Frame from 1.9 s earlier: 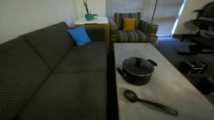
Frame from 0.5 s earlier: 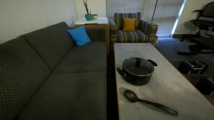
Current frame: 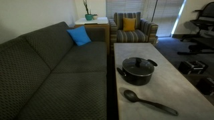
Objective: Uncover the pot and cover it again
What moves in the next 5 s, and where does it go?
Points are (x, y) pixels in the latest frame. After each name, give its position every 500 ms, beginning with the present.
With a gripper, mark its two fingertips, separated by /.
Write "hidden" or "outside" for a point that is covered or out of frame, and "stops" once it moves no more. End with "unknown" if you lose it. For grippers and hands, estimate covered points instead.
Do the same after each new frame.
gripper: outside outside outside (177, 17)/(162, 16) (173, 22)/(158, 22) (161, 22)/(148, 23) (151, 32)/(140, 33) (149, 38)/(139, 39) (149, 44)/(139, 44) (145, 43)/(134, 44) (144, 51)/(133, 52)

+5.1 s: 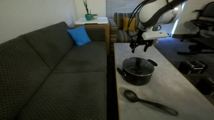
gripper: (144, 51)/(133, 53) (146, 54)/(135, 56) (140, 48)/(130, 50) (136, 48)/(125, 50) (140, 53)/(129, 54) (140, 60)/(129, 60) (146, 60)/(135, 61) (143, 61)/(132, 62) (141, 62)/(132, 63) (140, 62)/(135, 63) (140, 62)/(136, 63)

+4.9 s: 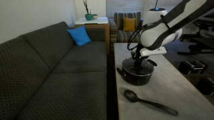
glass pot lid with black knob: (138, 66) (138, 67) (138, 67) (138, 66) (140, 64) (149, 60) (175, 66) (196, 76) (184, 69) (162, 62) (167, 69)
gripper: (140, 62)/(136, 63) (140, 63)/(136, 64) (140, 63)/(136, 64) (139, 62)/(135, 63) (140, 58)/(135, 60) (151, 54)/(145, 55) (174, 60)/(167, 60) (201, 71)/(192, 70) (188, 65)/(181, 63) (164, 58)/(159, 56) (174, 68)/(168, 65)

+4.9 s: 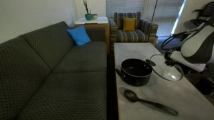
glass pot lid with black knob: (167, 67) (169, 74) (170, 76) (172, 79) (173, 81) (170, 82) (168, 83) stops
gripper: (171, 65)/(166, 63) (173, 70)/(167, 68) (177, 73)/(171, 71) (184, 79)/(177, 77) (175, 78)/(169, 76) (170, 78)/(164, 76) (171, 80)/(166, 79) (172, 81)/(165, 79) (175, 76)/(161, 73) (176, 67)/(161, 65) (177, 64)/(161, 62)

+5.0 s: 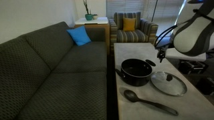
gripper: (177, 64)/(161, 62) (178, 64)/(162, 62) (181, 68)/(165, 68) (189, 71)/(173, 70) (183, 77)/(168, 74) (183, 76)/(167, 73) (183, 76)/(167, 73) (182, 77)/(166, 74) (179, 81)/(164, 76) (179, 79)/(166, 75) (174, 78)/(168, 76)

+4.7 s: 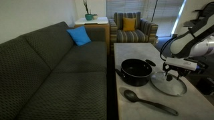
glass pot lid with black knob: (169, 83) (169, 84) (169, 84) (169, 84) (169, 84) (169, 84) (170, 84) (170, 82) (172, 78) (174, 73) (179, 68)
gripper: (177, 79)/(167, 76) (174, 78)/(168, 76) (174, 78)/(167, 76) (178, 79)/(164, 75) (179, 80)/(165, 76) (177, 81)/(166, 78) (174, 80)/(168, 79) (174, 79)/(168, 78) (174, 75)/(168, 74) (175, 69)/(169, 68) (181, 62)/(174, 62)

